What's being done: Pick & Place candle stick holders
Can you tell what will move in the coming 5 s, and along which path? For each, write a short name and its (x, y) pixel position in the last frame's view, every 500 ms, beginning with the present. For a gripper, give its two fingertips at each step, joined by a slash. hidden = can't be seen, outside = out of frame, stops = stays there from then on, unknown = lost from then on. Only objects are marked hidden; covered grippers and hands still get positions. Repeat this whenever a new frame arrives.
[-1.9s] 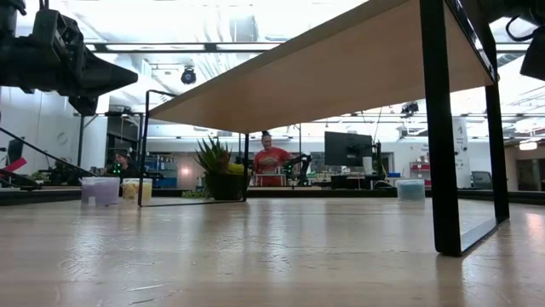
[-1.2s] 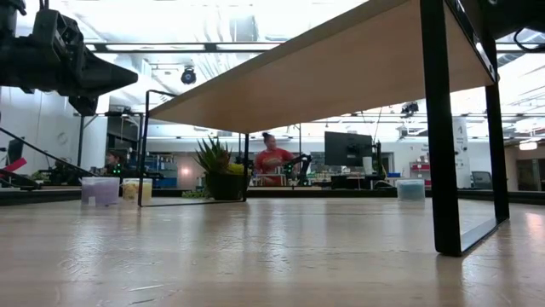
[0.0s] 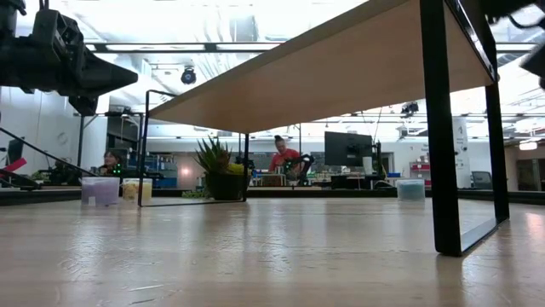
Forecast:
brass candlestick holder: hidden (536, 191) (525, 177) (532, 116) hidden hidden hidden hidden hidden hidden hidden

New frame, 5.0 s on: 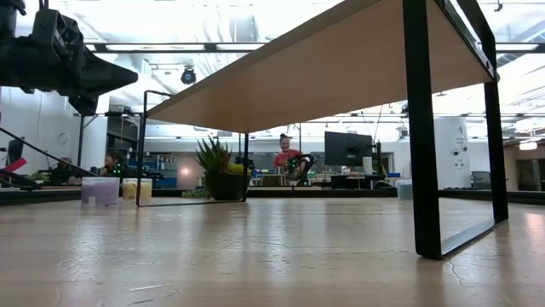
robot's right gripper: outside outside outside outside outside outside outside outside outside outside (268, 38)/(268, 39)

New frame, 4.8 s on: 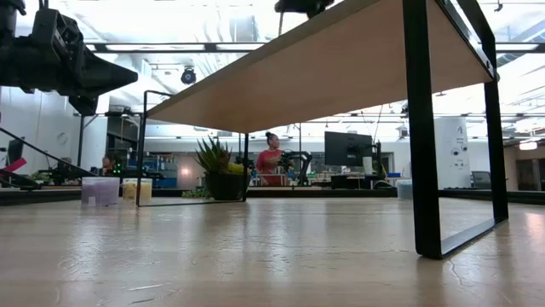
brass candlestick holder: (280, 29) (275, 37) (272, 42) (270, 41) stops
robot's right gripper: (272, 18)/(272, 19) (265, 45)/(265, 47) (260, 46)/(260, 48) (258, 42)/(259, 46) (261, 39)/(262, 48) (292, 33)/(290, 45) (344, 27)/(340, 37) (363, 42)/(358, 50) (384, 30)/(378, 36) outside (428, 5)/(428, 5)

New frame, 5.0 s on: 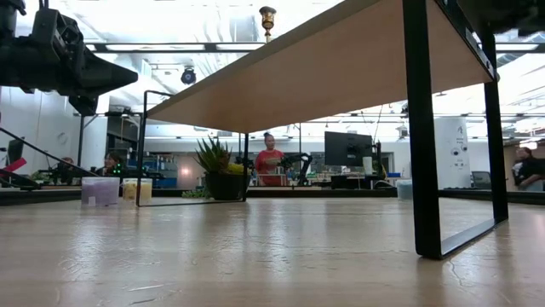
robot's left gripper: (136, 83)/(135, 82) (136, 80)/(135, 79) (127, 48)/(126, 46) (41, 41)/(38, 39) outside outside outside outside outside outside outside
robot's right gripper: (428, 5)/(428, 5) (422, 32)/(422, 32) (430, 80)/(430, 80) (432, 88)/(432, 88) (432, 88)/(432, 88) (431, 89)/(431, 90) (428, 92)/(428, 92) (427, 96)/(427, 96) stops

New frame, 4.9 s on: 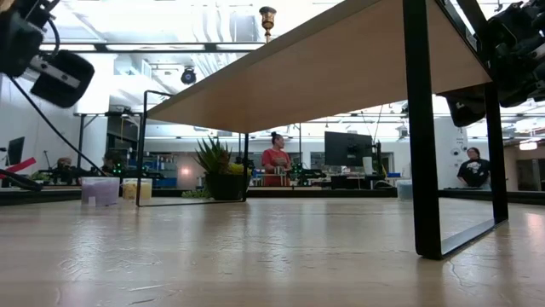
brass candlestick holder: (5, 4) (87, 9) (169, 14) (276, 17) (303, 12) (300, 17) stops
robot's left gripper: (8, 3)/outside outside outside outside outside (304, 4)/(306, 3) (303, 7)/(306, 4) (302, 16)/(306, 10) (294, 9)/(298, 2) (291, 1)/outside outside
robot's right gripper: (427, 96)/(427, 96) (427, 96)/(427, 96) (427, 96)/(427, 96) (427, 97)/(427, 97) (430, 107)/(430, 107) (430, 107)/(430, 107) (428, 102)/(428, 102) (425, 69)/(425, 69) (432, 64)/(432, 64) (438, 71)/(438, 71) (438, 80)/(438, 80)

